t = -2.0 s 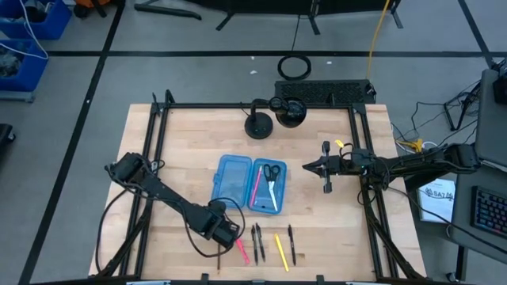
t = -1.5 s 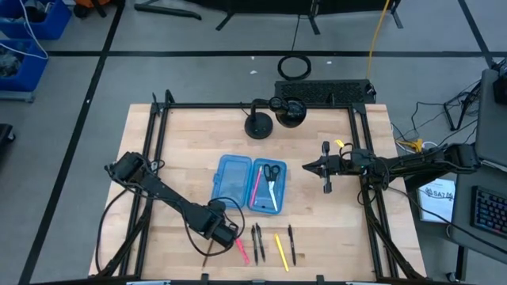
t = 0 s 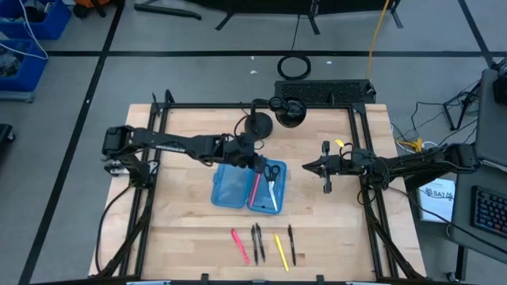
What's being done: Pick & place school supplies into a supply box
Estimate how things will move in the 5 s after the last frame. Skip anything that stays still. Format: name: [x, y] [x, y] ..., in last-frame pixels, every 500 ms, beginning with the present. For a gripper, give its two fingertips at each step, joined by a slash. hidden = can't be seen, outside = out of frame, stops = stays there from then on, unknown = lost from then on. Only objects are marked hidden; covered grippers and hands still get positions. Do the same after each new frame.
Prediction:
robot's left gripper: [261, 159]/[261, 160] [266, 162]/[267, 162] [264, 164]/[265, 164] [262, 164]/[263, 165] [261, 168]/[262, 168] [263, 166]/[266, 168] [264, 166]/[268, 167] [254, 183]/[256, 186] [262, 213]/[262, 213] [271, 216]/[271, 217] [270, 213]/[270, 213]

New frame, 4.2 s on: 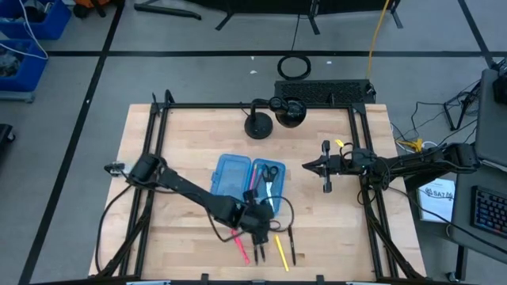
robot's left gripper: [269, 215]/[269, 215] [269, 217]/[269, 217] [272, 209]/[272, 209] [268, 214]/[268, 214] [258, 215]/[258, 215] [226, 190]/[226, 190] [208, 176]/[208, 176] [206, 171]/[206, 172] [206, 171]/[206, 171] [206, 180]/[206, 181] [206, 181]/[206, 182]
robot's right gripper: [303, 167]/[303, 167] [303, 167]/[303, 167] [303, 167]/[303, 167] [303, 167]/[303, 167] [303, 167]/[303, 167] [303, 168]/[303, 168] [304, 162]/[304, 162] [296, 167]/[296, 167] [288, 202]/[288, 202] [278, 230]/[278, 230] [292, 233]/[292, 233]

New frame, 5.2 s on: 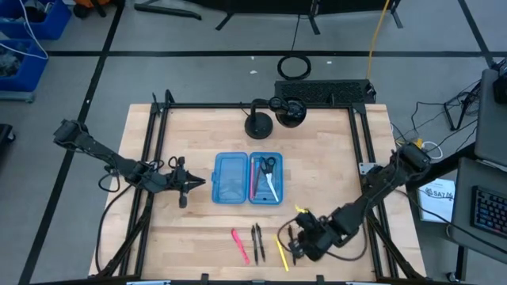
black pen: [292, 245] [292, 245] [292, 245] hidden hidden hidden hidden [288, 225] [267, 179] [261, 168] [264, 172]
robot's right gripper: [297, 242]/[297, 242] [293, 245]/[293, 244] [296, 245]/[303, 240] [287, 253]/[295, 248] [288, 253]/[297, 248] [303, 249]/[310, 245] [304, 246]/[305, 245] [290, 230]/[291, 229] [265, 188]/[266, 188] [261, 173]/[261, 173] [266, 173]/[267, 173]

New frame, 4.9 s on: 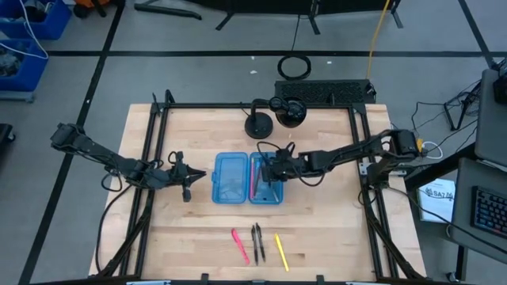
robot's left gripper: [206, 172]/[206, 174] [207, 173]/[207, 175] [208, 177]/[208, 179] [208, 178]/[208, 179] [207, 178]/[208, 179] [206, 174]/[207, 175] [209, 191]/[210, 191] [236, 225]/[236, 225] [248, 254]/[248, 254] [247, 257]/[248, 257] [237, 251]/[246, 251]
robot's right gripper: [266, 173]/[267, 173] [267, 176]/[267, 176] [263, 179]/[265, 179] [261, 178]/[264, 178] [262, 183]/[264, 181] [274, 191]/[274, 190] [291, 183]/[291, 183] [300, 184]/[300, 183] [301, 188]/[301, 188] stops

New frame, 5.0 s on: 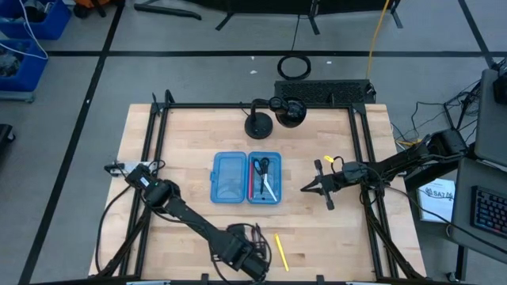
robot's left gripper: [237, 251]/[246, 251] [236, 249]/[246, 248] [231, 251]/[237, 251] [236, 247]/[237, 247] [249, 209]/[250, 209] [256, 176]/[256, 176] [253, 179]/[254, 179] [255, 177]/[257, 178] [255, 176]/[260, 178] [244, 195]/[244, 195] [233, 215]/[233, 215]

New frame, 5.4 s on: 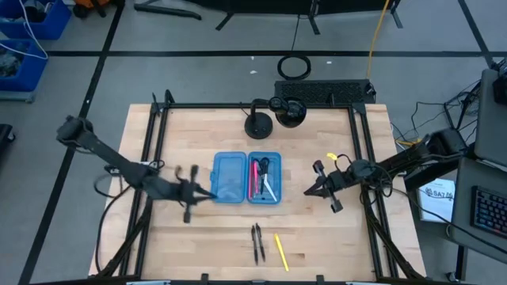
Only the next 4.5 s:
yellow highlighter: [281, 252] hidden hidden hidden hidden hidden hidden hidden hidden [259, 189]
robot's left gripper: [219, 198]/[219, 198] [200, 190]/[200, 190] [200, 167]/[200, 168] [200, 169]/[200, 171] [200, 165]/[200, 167] [200, 161]/[201, 163] [200, 160]/[201, 162] [200, 161]/[201, 163] [201, 164]/[202, 167] [201, 165]/[202, 167]
robot's right gripper: [304, 193]/[304, 193] [294, 201]/[294, 201] [275, 232]/[275, 232] [269, 258]/[269, 258] [276, 263]/[283, 260] [281, 261]/[288, 258] [295, 255]/[299, 253] [289, 251]/[290, 250] [276, 233]/[276, 233] [258, 196]/[259, 196]

